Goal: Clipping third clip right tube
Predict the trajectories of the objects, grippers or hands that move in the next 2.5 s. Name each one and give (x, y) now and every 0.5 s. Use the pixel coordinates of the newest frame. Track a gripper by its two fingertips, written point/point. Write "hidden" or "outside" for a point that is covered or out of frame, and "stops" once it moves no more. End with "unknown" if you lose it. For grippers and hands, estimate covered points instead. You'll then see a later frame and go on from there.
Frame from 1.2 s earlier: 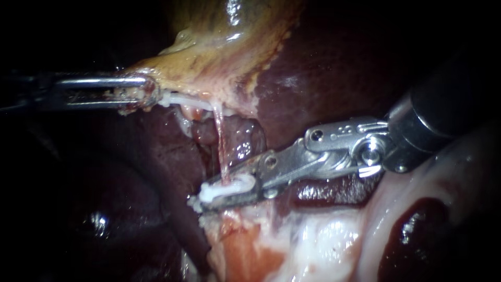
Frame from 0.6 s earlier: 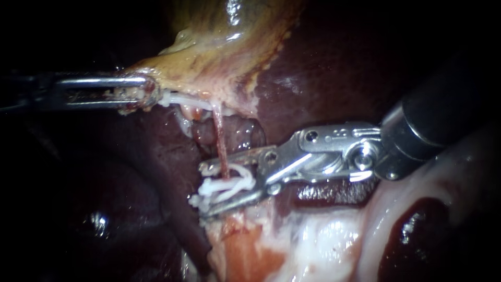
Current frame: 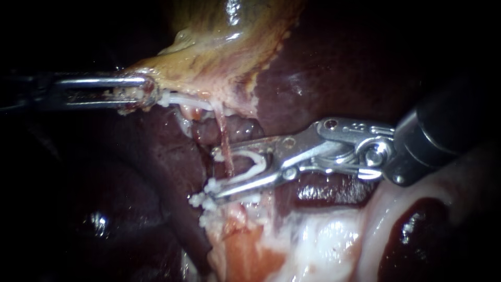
white surgical clip: (237, 169) (222, 156) (206, 142) (202, 132) (204, 126) (205, 122)
right gripper: (214, 154)/(210, 197) (196, 140)/(192, 182) (178, 126)/(173, 168) (170, 116)/(166, 157) (168, 115)/(165, 148) (167, 119)/(167, 138)

